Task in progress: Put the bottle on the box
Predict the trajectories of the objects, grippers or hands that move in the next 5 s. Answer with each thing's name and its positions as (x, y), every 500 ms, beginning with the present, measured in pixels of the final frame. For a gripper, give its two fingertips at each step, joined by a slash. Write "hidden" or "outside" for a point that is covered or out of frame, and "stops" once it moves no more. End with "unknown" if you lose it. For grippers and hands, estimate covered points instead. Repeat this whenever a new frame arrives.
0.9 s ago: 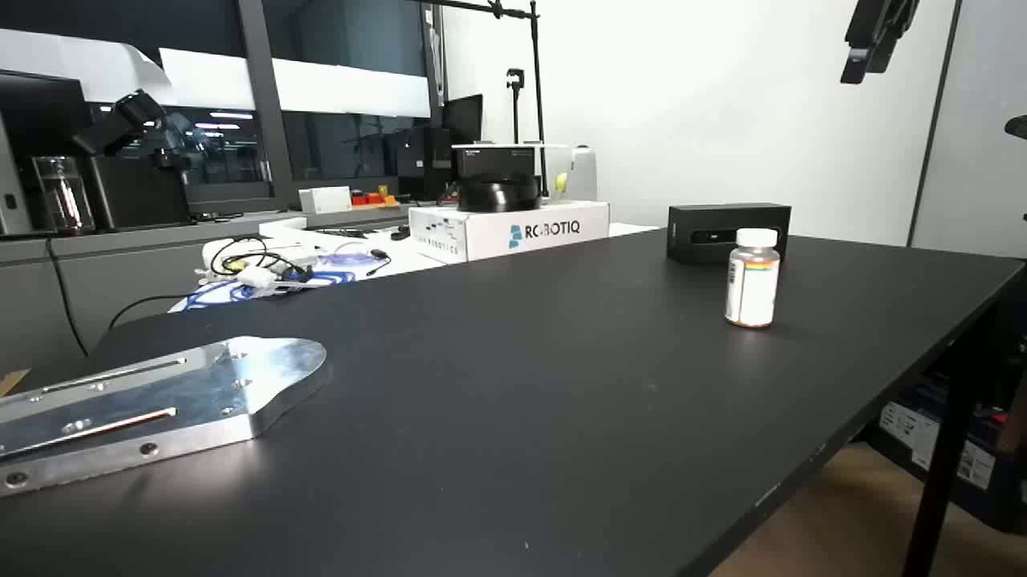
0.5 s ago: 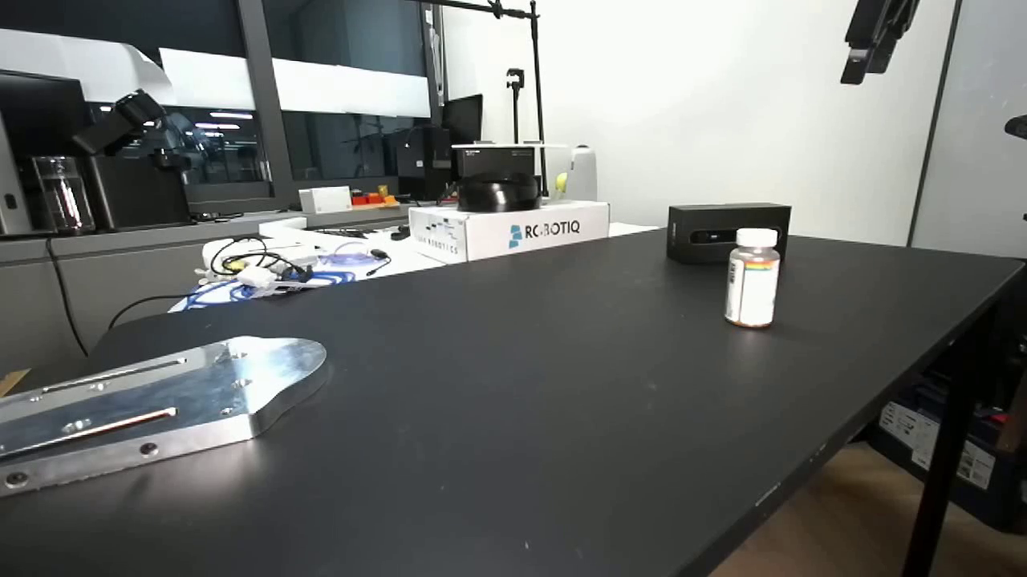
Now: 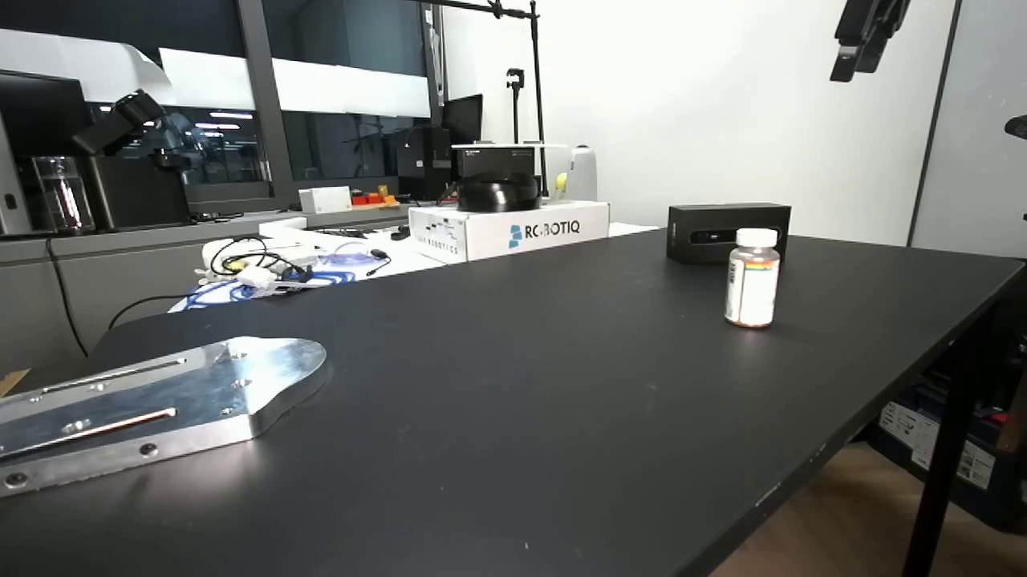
white-capped pill bottle: (753, 279) (753, 279) (753, 279) (753, 279) (753, 279) (753, 279) (743, 270) (718, 237) (704, 197) (707, 186) (714, 179)
gripper: (863, 71)/(841, 80) (775, 63)/(755, 59) (765, 139)/(754, 144) (765, 199)/(753, 210) (766, 221)/(749, 234) (762, 228)/(742, 241) (753, 240)/(742, 246) (724, 202)/(709, 204) (716, 168)/(698, 170) (719, 160)/(701, 162) (726, 156)/(708, 157)

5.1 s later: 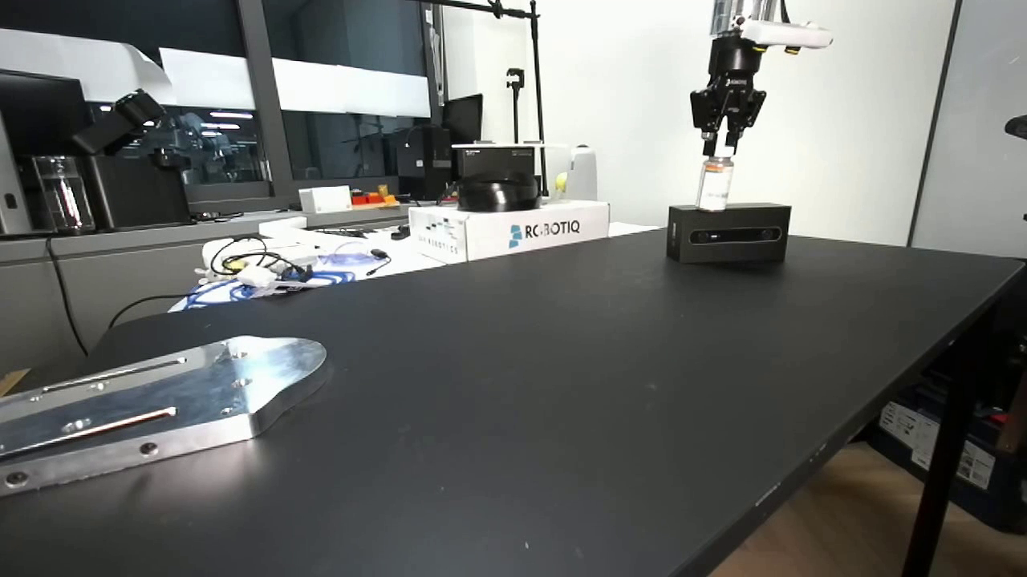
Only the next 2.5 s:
gripper: (728, 155)/(710, 156) (727, 154)/(709, 156) (729, 154)/(711, 156) (736, 152)/(707, 155) (740, 134)/(702, 136) (742, 129)/(705, 131)

